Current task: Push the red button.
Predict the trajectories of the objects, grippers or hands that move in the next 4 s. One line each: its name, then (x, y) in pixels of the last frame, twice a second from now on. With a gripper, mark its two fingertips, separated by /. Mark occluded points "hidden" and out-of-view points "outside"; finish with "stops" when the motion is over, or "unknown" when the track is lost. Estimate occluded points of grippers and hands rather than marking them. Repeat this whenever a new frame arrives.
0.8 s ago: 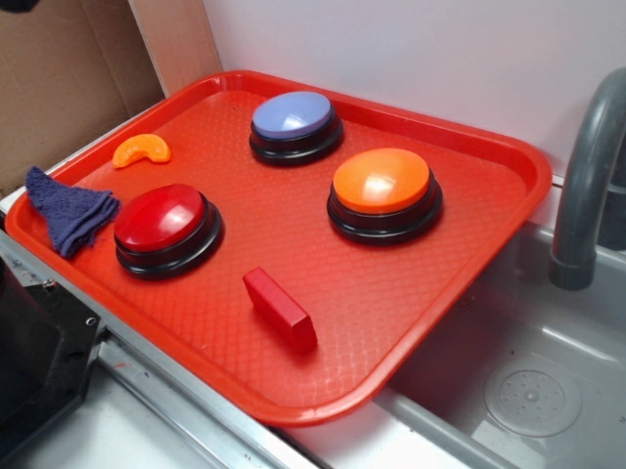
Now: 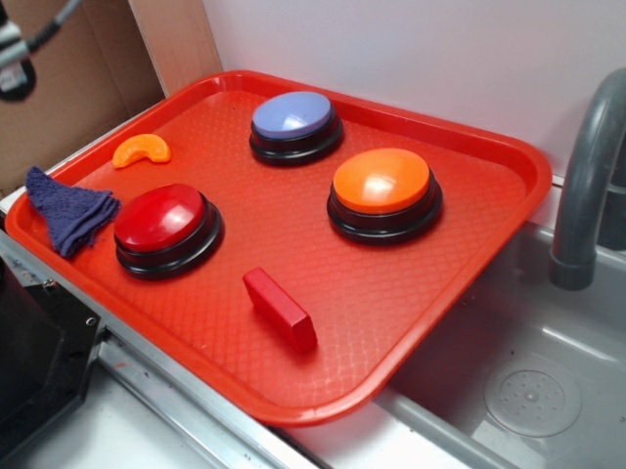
robot's right gripper: outside/(27, 96) (51, 130)/(79, 162) (131, 178)/(162, 218) (144, 189)/(173, 229) (121, 173)/(150, 209) (93, 103)/(126, 134) (62, 69)/(99, 97) (59, 63)/(96, 89) (62, 64)/(99, 91)

